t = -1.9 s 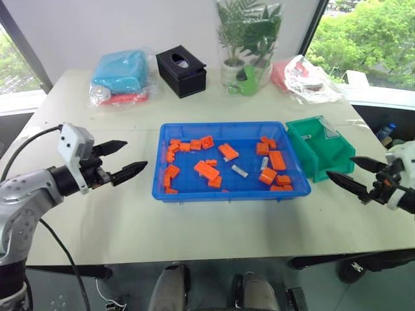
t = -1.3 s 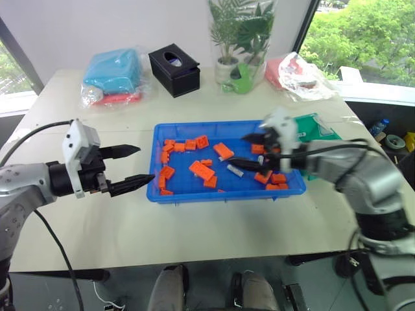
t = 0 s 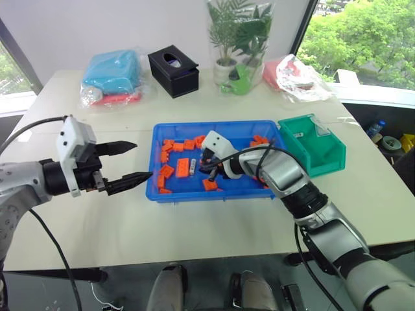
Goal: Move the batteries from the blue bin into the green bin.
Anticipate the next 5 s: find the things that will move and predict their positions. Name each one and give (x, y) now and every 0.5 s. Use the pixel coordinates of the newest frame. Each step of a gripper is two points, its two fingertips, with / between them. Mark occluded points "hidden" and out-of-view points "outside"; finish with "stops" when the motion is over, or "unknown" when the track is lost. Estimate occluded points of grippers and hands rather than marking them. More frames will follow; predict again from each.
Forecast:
grey battery: (193, 167) (187, 167) (182, 167) (181, 167) (182, 168) hidden hidden hidden hidden (303, 151) hidden
long orange block: (183, 167) (179, 168) (172, 170) (172, 170) (172, 170) (177, 169) stops
left gripper: (137, 145)/(153, 173) (136, 142)/(152, 170) (135, 145)/(150, 173) (130, 152)/(146, 182) (128, 151)/(145, 181) (148, 150)/(162, 180) (158, 148)/(172, 177) (159, 147)/(174, 175) (156, 145)/(174, 174) (157, 144)/(174, 173) (160, 142)/(177, 171)
right gripper: (202, 157)/(198, 169) (198, 144)/(194, 156) (184, 158)/(184, 171) (182, 155)/(179, 179) (184, 160)/(178, 177) (266, 127)/(251, 138) (295, 125)/(276, 134) (246, 129)/(228, 141) (230, 147)/(218, 164) (237, 162)/(223, 179) (242, 152)/(230, 164)

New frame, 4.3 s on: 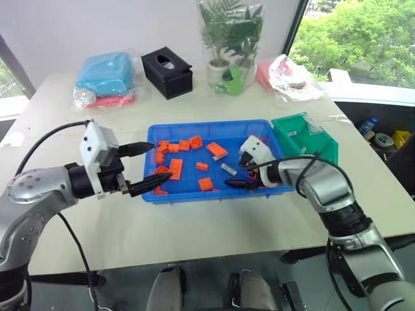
grey battery: (229, 169) (230, 170) (228, 170) (229, 169) (231, 169) (267, 157) (306, 150) (310, 151) (311, 152) stops
long orange block: (217, 150) (218, 150) (216, 150) (217, 150) (218, 150) (217, 150) (217, 150) (217, 150) (217, 150) (211, 149) (179, 160)
left gripper: (156, 146)/(173, 174) (159, 143)/(176, 172) (161, 141)/(178, 169) (163, 140)/(180, 169) (165, 141)/(181, 171) (170, 144)/(184, 173) (176, 145)/(190, 175) (173, 145)/(187, 175) (171, 144)/(187, 173) stops
right gripper: (239, 163)/(224, 181) (233, 161)/(222, 175) (255, 138)/(241, 147) (244, 146)/(230, 159) (232, 160)/(223, 171) (271, 145)/(261, 151) (300, 126)/(281, 136) (240, 133)/(228, 146) (213, 138)/(206, 152) (209, 141)/(204, 152) (201, 141)/(190, 157)

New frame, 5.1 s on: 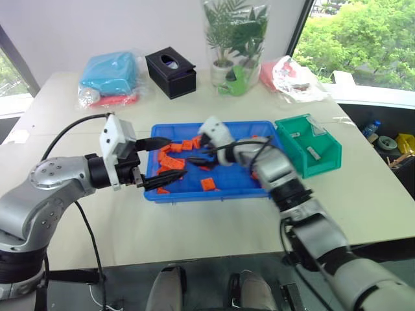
grey battery: hidden hidden hidden (233, 161) (244, 158) hidden (251, 129) (280, 141) (309, 154) hidden hidden
left gripper: (172, 141)/(187, 171) (173, 140)/(188, 170) (174, 139)/(189, 170) (175, 138)/(190, 168) (179, 137)/(193, 167) (182, 135)/(195, 166) (181, 136)/(195, 167) (182, 135)/(196, 166) (182, 134)/(197, 164) (183, 140)/(198, 170) (184, 143)/(199, 173)
right gripper: (200, 141)/(186, 159) (209, 146)/(196, 159) (218, 150)/(206, 159) (225, 152)/(214, 157) (239, 139)/(233, 146) (240, 145)/(236, 155) (250, 128)/(244, 141) (277, 117)/(268, 131) (287, 115)/(275, 131) (266, 134)/(254, 157) (253, 138)/(244, 163)

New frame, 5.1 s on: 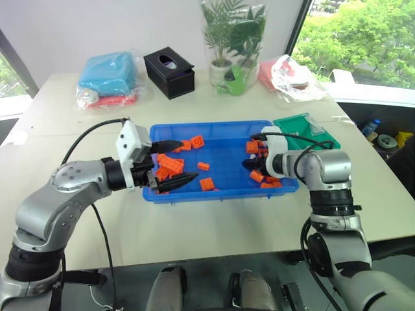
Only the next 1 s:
grey battery: (252, 161) (244, 158) (310, 121)
left gripper: (184, 144)/(199, 174) (182, 138)/(198, 168) (177, 138)/(191, 168)
right gripper: (251, 138)/(243, 163) (248, 149)/(242, 161) (326, 115)/(310, 129)

